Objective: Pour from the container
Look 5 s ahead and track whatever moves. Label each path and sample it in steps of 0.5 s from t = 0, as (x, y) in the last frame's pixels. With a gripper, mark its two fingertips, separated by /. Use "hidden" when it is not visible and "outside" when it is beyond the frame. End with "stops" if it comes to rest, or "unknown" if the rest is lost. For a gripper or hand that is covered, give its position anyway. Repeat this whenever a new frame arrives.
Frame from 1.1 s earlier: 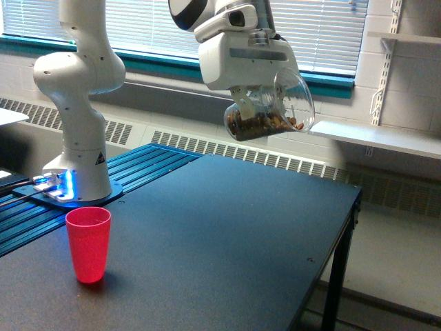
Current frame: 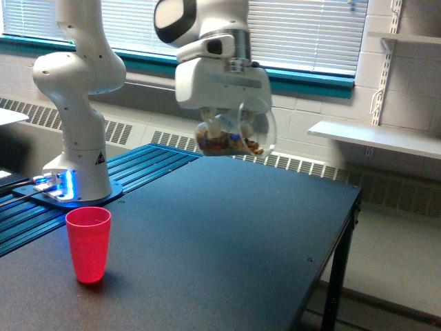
clear plastic cup: (237, 131) (206, 134) (176, 137) (152, 136) (128, 136) (101, 145) (90, 168) (83, 179) (79, 179) (81, 181) (82, 181)
brown almonds: (226, 143) (195, 145) (168, 146) (146, 145) (124, 144) (98, 152) (89, 170) (81, 179) (78, 179) (80, 182) (82, 183)
gripper: (226, 146)/(230, 146) (192, 144)/(195, 144) (168, 149)/(171, 150) (144, 144)/(148, 145) (120, 143)/(124, 144) (97, 152)/(101, 153) (86, 170)/(90, 170) (78, 180)/(82, 180) stops

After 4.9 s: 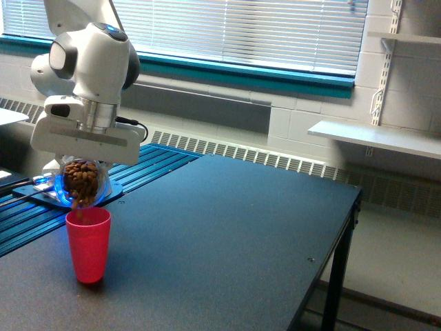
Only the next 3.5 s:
clear plastic cup: (82, 181) (83, 181) (85, 181) (84, 181) (82, 181) (76, 179) (73, 180) (81, 181)
brown almonds: (81, 183) (83, 183) (86, 184) (84, 185) (82, 186) (76, 185) (73, 185) (81, 197)
gripper: (77, 181)/(81, 182) (78, 181)/(82, 182) (81, 181)/(85, 182) (81, 181)/(85, 182) (75, 180)/(79, 181) (71, 178)/(75, 179) (68, 179)/(72, 180) (73, 181)/(77, 182)

